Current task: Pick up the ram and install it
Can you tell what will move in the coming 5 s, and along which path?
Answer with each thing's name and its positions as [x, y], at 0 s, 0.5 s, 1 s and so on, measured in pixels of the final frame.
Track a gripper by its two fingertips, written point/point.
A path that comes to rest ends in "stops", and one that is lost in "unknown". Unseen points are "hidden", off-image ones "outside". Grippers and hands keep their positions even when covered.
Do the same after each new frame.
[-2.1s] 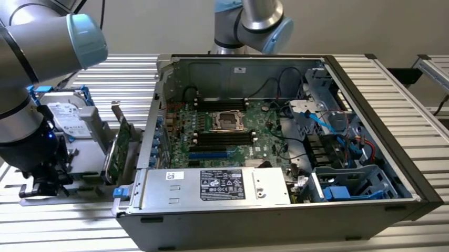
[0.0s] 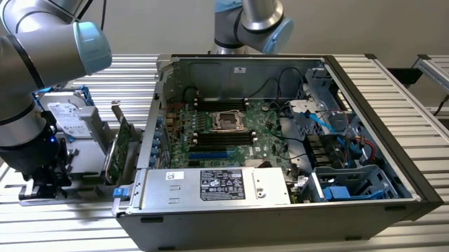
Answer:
green RAM stick: [62, 190] [62, 190] [62, 190] [62, 190] [62, 190] [62, 190] [62, 190] [61, 190] [60, 189] [56, 186] [52, 182]
gripper: [65, 187]/[61, 198] [65, 187]/[61, 198] [65, 189]/[62, 197] [65, 191]/[63, 195] [64, 193]/[64, 194] [64, 193]/[64, 194] [64, 192]/[64, 194] [63, 192]/[63, 193] [62, 190]/[62, 192] [60, 188]/[59, 190] [57, 184]/[56, 186]

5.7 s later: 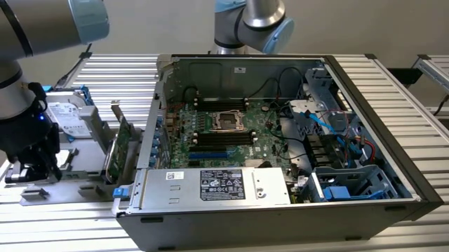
green RAM stick: [47, 177] [51, 169] [54, 162] [58, 154] [63, 145] [71, 136] [78, 126] [86, 120] [97, 115] [109, 113] [123, 112]
gripper: [55, 178]/[54, 180] [51, 172]/[50, 173] [54, 164]/[53, 166] [61, 156]/[60, 158] [68, 147]/[68, 149] [77, 137]/[76, 139] [85, 127]/[84, 129] [93, 120]/[92, 122] [104, 116]/[103, 118] [117, 114]/[116, 116] [129, 113]/[129, 115]

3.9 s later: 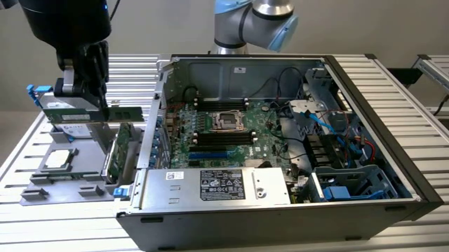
green RAM stick: [94, 115] [107, 113] [120, 112] [135, 111] [149, 109] [164, 107] [179, 106] [192, 105] [204, 105] [209, 103] [212, 100]
gripper: [101, 116]/[101, 118] [114, 115]/[114, 117] [127, 114]/[127, 115] [140, 112]/[140, 114] [155, 111]/[155, 113] [170, 109]/[170, 110] [185, 107]/[185, 109] [199, 106]/[199, 108] [210, 107]/[210, 108] [212, 104]/[213, 105] [216, 101]/[216, 103]

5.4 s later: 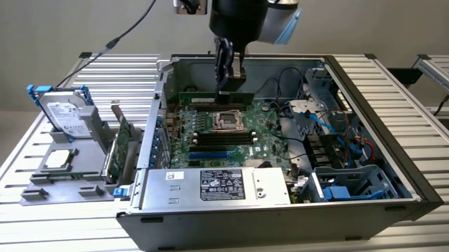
green RAM stick: [217, 99] [221, 98] [224, 98] [226, 97] [227, 96] [229, 95] [230, 94] stops
gripper: [220, 100]/[220, 101] [225, 99]/[226, 101] [228, 99]/[229, 100] [230, 98]/[231, 100] [231, 97]/[232, 99] [231, 94]/[231, 96] [231, 93]/[232, 94] [233, 92]/[234, 93] [235, 92]/[235, 93] stops

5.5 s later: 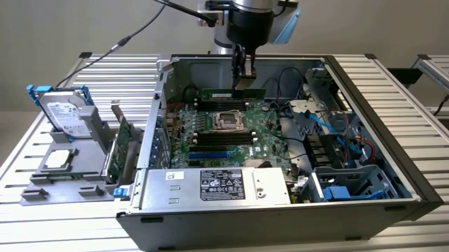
green RAM stick: [234, 94] [232, 95] [232, 95] [232, 96] [232, 96] [231, 99] [230, 102] [229, 106] [228, 109] [227, 113] [227, 117]
gripper: [236, 95]/[236, 96] [235, 96]/[235, 98] [235, 96]/[235, 98] [235, 96]/[235, 98] [235, 96]/[235, 98] [234, 100]/[234, 101] [232, 103]/[233, 104] [231, 106]/[232, 107] [231, 110]/[231, 111] [230, 115]/[231, 116] [230, 120]/[231, 121]

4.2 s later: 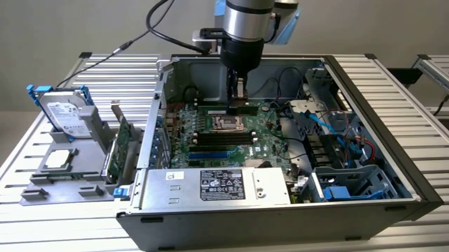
green RAM stick: [227, 111] [227, 115] [227, 119] [227, 123] [226, 127] [226, 130] [225, 132] stops
gripper: [230, 112]/[231, 113] [230, 117]/[231, 118] [230, 121]/[230, 123] [230, 125]/[230, 126] [228, 127]/[228, 129] [228, 130]/[228, 131] [228, 132]/[228, 134] stops

